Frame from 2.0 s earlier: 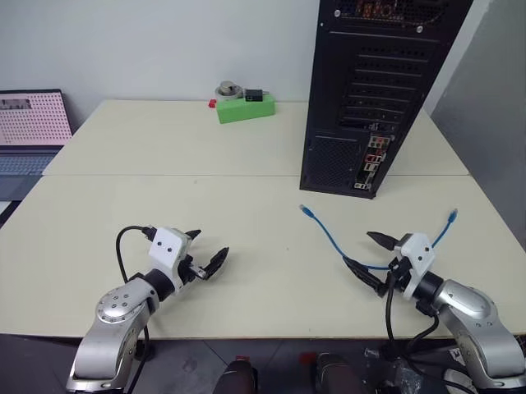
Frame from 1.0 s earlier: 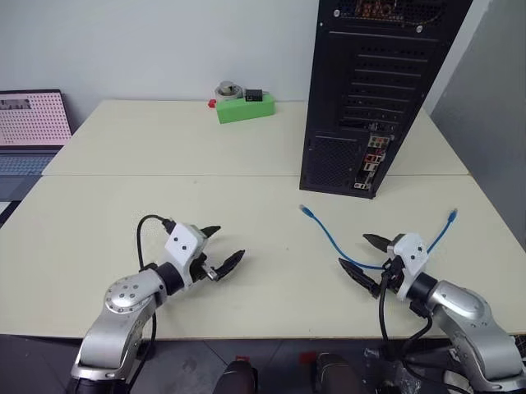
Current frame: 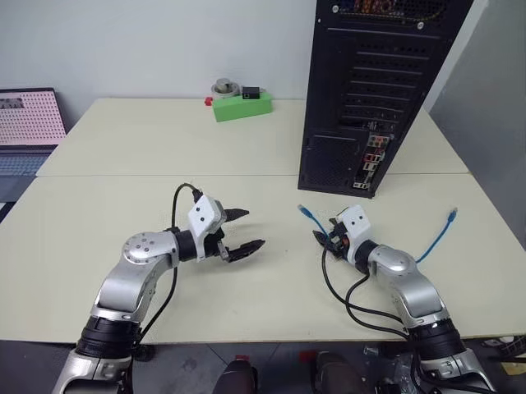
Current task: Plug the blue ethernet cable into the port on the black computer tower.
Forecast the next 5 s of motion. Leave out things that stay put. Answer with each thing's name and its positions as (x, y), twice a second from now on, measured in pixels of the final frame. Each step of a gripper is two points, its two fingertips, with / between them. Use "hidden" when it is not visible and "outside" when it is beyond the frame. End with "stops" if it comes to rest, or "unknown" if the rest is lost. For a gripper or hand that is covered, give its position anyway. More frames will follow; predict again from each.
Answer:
blue ethernet cable: (381, 246) (385, 249) (372, 254) (367, 254) (367, 254) (368, 255) (370, 256) stops
left gripper: (250, 213)/(265, 240) (247, 218)/(261, 248) (265, 231)/(274, 264) (275, 236)/(280, 270) (278, 245)/(278, 256) (282, 245)/(282, 255) (288, 245)/(288, 254) (293, 241)/(289, 252) (294, 240)/(291, 251) stops
right gripper: (312, 231)/(330, 219) (321, 239)/(324, 236) (311, 258)/(313, 254) (306, 258)/(307, 254) (306, 258)/(307, 254) (318, 262)/(321, 247) (318, 268)/(324, 241) (295, 259)/(305, 239) (291, 255)/(300, 239) (293, 253)/(301, 240) (294, 257)/(302, 245)

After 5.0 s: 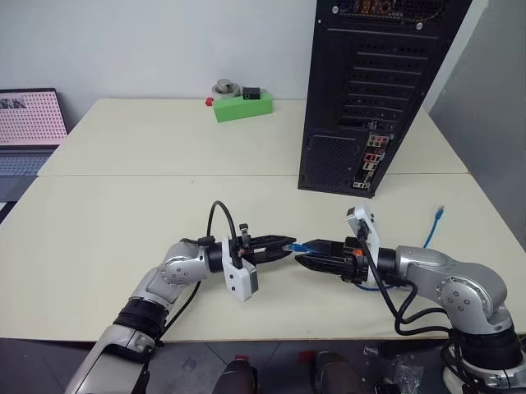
blue ethernet cable: (373, 259) (373, 259) (372, 259) (395, 240) (404, 223) stops
left gripper: (297, 240)/(293, 251) (297, 239)/(293, 251) (293, 231)/(293, 251) (286, 204)/(298, 227) (299, 175)/(316, 195) (297, 172)/(313, 192) (294, 170)/(310, 190) (293, 169)/(309, 189) (293, 169)/(308, 188) (290, 169)/(306, 188) (280, 170)/(296, 188)
right gripper: (294, 257)/(302, 245) (298, 251)/(302, 245) (297, 252)/(302, 246) (344, 199)/(348, 194) (366, 173)/(370, 170) (365, 170)/(370, 167) (365, 167)/(369, 164) (365, 165)/(369, 162) (363, 162)/(367, 159) (360, 160)/(367, 157) (363, 167)/(384, 162)

